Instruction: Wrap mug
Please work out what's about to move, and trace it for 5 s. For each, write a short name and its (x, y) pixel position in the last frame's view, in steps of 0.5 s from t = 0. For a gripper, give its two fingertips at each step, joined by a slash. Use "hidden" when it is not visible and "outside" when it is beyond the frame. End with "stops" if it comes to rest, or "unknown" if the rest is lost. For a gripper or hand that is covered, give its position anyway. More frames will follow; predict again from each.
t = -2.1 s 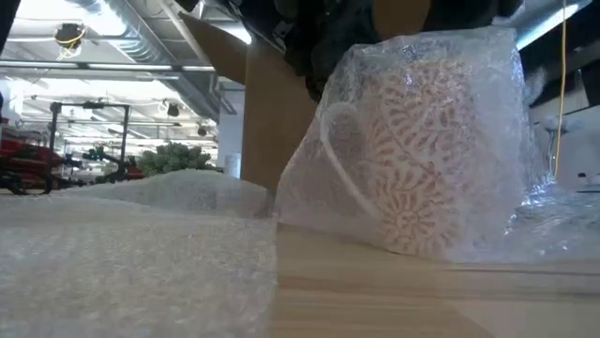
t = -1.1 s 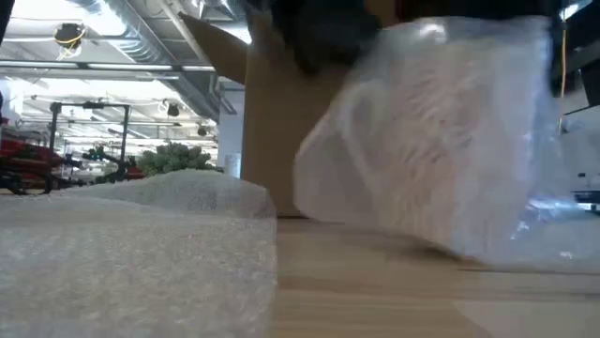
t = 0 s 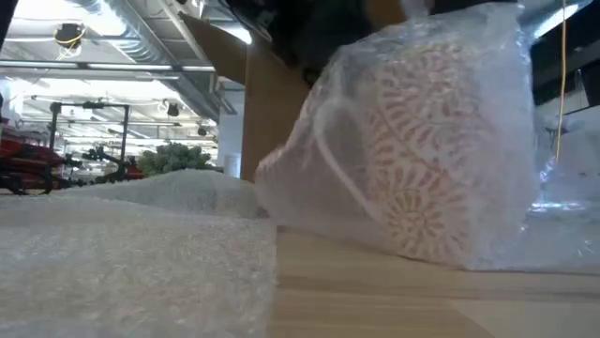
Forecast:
white mug with orange pattern: (422, 158) (425, 157) (420, 155) (447, 143) (444, 148) (442, 154) (435, 156) (438, 156) (440, 156) (452, 153) (448, 157)
clear bubble wrap sheet: (428, 156) (429, 155) (427, 151) (441, 146) (440, 150) (439, 154) (435, 156) (435, 158) (436, 158) (441, 161) (443, 157)
left gripper: (394, 89)/(377, 98) (394, 89)/(377, 98) (391, 84)/(374, 93) (418, 36)/(394, 40) (417, 58)/(396, 64) (416, 79)/(398, 88) (412, 90)/(395, 99) (409, 94)/(393, 102) (410, 94)/(394, 102) (428, 85)/(410, 94) (427, 78)/(409, 88)
right gripper: (441, 49)/(462, 50) (450, 39)/(479, 41) (445, 43)/(471, 43) (462, 62)/(488, 65) (454, 62)/(479, 63) (447, 61)/(470, 62) (459, 59)/(484, 59) (446, 65)/(469, 66) (455, 54)/(476, 56) (460, 90)/(487, 90) (462, 73)/(487, 73)

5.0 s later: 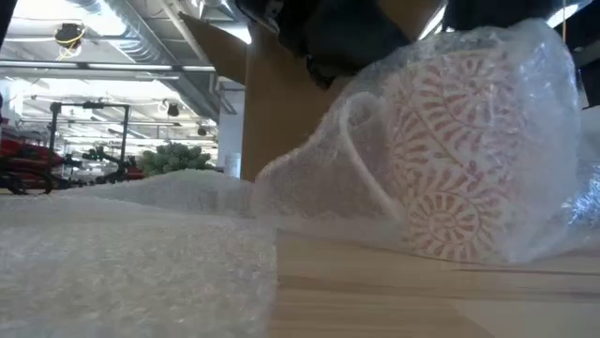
clear bubble wrap sheet: (443, 157) (441, 157) (438, 158) (435, 159) (433, 160) (429, 157) (420, 153) (413, 150) stops
left gripper: (427, 78)/(409, 88) (424, 83)/(406, 92) (423, 84)/(405, 94) (422, 84)/(404, 94) (422, 84)/(404, 94) (421, 84)/(403, 94) (419, 84)/(401, 94) (398, 73)/(382, 79) (316, 26)/(305, 21) outside (262, 82)/(253, 79)
right gripper: (462, 73)/(487, 73) (504, 95)/(528, 101) (515, 125)/(540, 133) (507, 161)/(532, 169) (490, 173)/(516, 180) (455, 133)/(478, 140) (437, 75)/(460, 78) (452, 43)/(474, 46) (473, 81)/(493, 84) (479, 89)/(499, 92) (480, 90)/(501, 94)

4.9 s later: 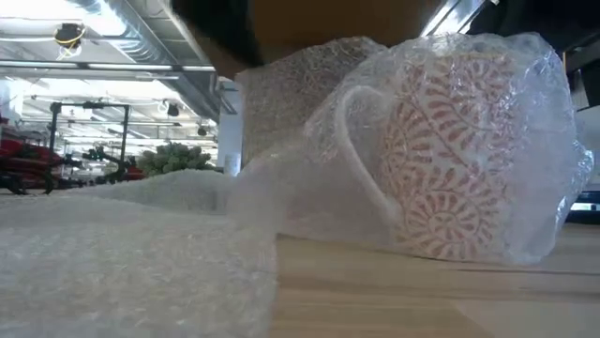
clear bubble wrap sheet: (409, 147) (417, 153) (427, 158) (419, 153) (411, 149) (412, 151) (415, 150) (414, 150) (413, 148) stops
left gripper: (262, 67)/(251, 64) (265, 144)/(259, 139) (351, 101)/(337, 101) (393, 81)/(377, 85) (424, 66)/(406, 73) (412, 81)/(395, 88) (413, 83)/(396, 91) (413, 84)/(395, 92) (399, 70)/(371, 76) (350, 41)/(294, 42) (253, 151)/(254, 142)
right gripper: (480, 90)/(501, 94) (480, 90)/(501, 94) (480, 90)/(501, 94) (479, 90)/(500, 94) (478, 90)/(499, 94) (477, 88)/(498, 92) (465, 66)/(494, 69) (452, 44)/(486, 41) (441, 80)/(466, 85) stops

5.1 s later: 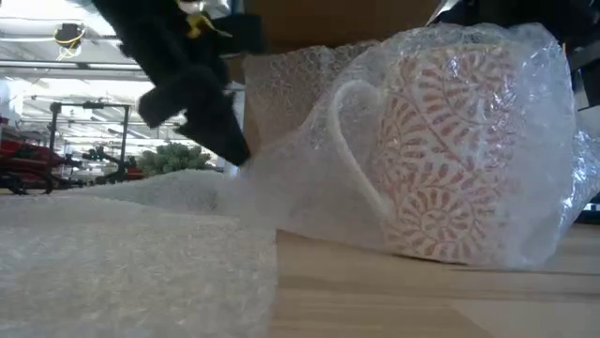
white mug with orange pattern: (441, 155) (442, 155) (443, 155) (443, 155) (445, 155) (452, 155) (453, 155) (448, 156) (440, 157) stops
clear bubble wrap sheet: (413, 145) (414, 145) (414, 145) (414, 145) (424, 149) (435, 154) (439, 154) (442, 152) (442, 146) stops
left gripper: (240, 165)/(248, 156) (242, 155)/(250, 146) (244, 145)/(251, 137) (224, 145)/(237, 115) (267, 125)/(257, 113) (353, 84)/(309, 120) (377, 94)/(334, 120) (384, 132)/(351, 132) (376, 132)/(349, 131) stops
right gripper: (442, 80)/(467, 85) (443, 80)/(468, 85) (444, 80)/(469, 85) (444, 80)/(470, 85) (446, 79)/(471, 85) (450, 77)/(475, 83) (444, 65)/(470, 70) (430, 48)/(459, 51) outside outside (450, 37)/(483, 28)

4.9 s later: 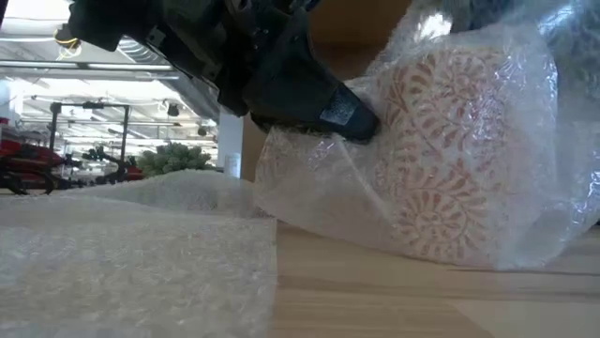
white mug with orange pattern: (440, 157) (438, 158) (436, 158) (437, 157) (438, 157) (437, 157) (439, 158) (448, 156) (452, 155) stops
clear bubble wrap sheet: (445, 142) (437, 148) (437, 146) (436, 146) (434, 150) (434, 148) (436, 149) (431, 148) (424, 144) stops
left gripper: (375, 131)/(348, 130) (374, 134)/(347, 131) (376, 133)/(349, 131) (375, 133)/(348, 131) (375, 132)/(348, 131) (374, 134)/(347, 132) (376, 133)/(349, 132) (348, 76)/(316, 85) (311, 20)/(261, 38) (283, 38)/(234, 41) (254, 88)/(225, 66)
right gripper: (454, 32)/(487, 22) (427, 68)/(456, 69) (440, 57)/(474, 55) (501, 77)/(535, 83) (485, 82)/(515, 89) (453, 44)/(481, 45) (443, 51)/(471, 51) (445, 70)/(472, 73) stops

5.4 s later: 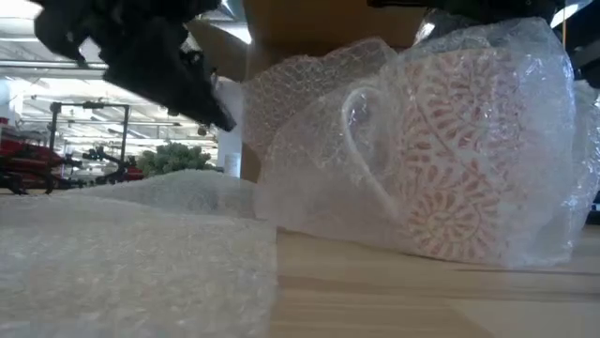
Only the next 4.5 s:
white mug with orange pattern: (454, 156) (453, 156) (453, 156) (452, 156) (450, 156) (445, 155) (455, 156) (456, 156) (463, 155) (470, 154)
clear bubble wrap sheet: (424, 145) (425, 145) (425, 145) (425, 142) (423, 138) (434, 145) (436, 148) (437, 148) (438, 145) (439, 141)
left gripper: (232, 129)/(217, 86) (243, 135)/(238, 107) (254, 142)/(258, 127) (279, 97)/(278, 95) (313, 18)/(297, 28) (427, 24)/(409, 36) (449, 55)/(428, 64) (446, 62)/(425, 70) (445, 67)/(424, 75) (445, 71)/(423, 79)
right gripper: (448, 67)/(474, 69) (448, 66)/(474, 69) (447, 66)/(474, 69) (446, 65)/(472, 68) (444, 64)/(471, 67) (449, 54)/(477, 58) (466, 36)/(497, 37) (475, 21)/(507, 18) (474, 22)/(508, 21) (474, 23)/(509, 24)

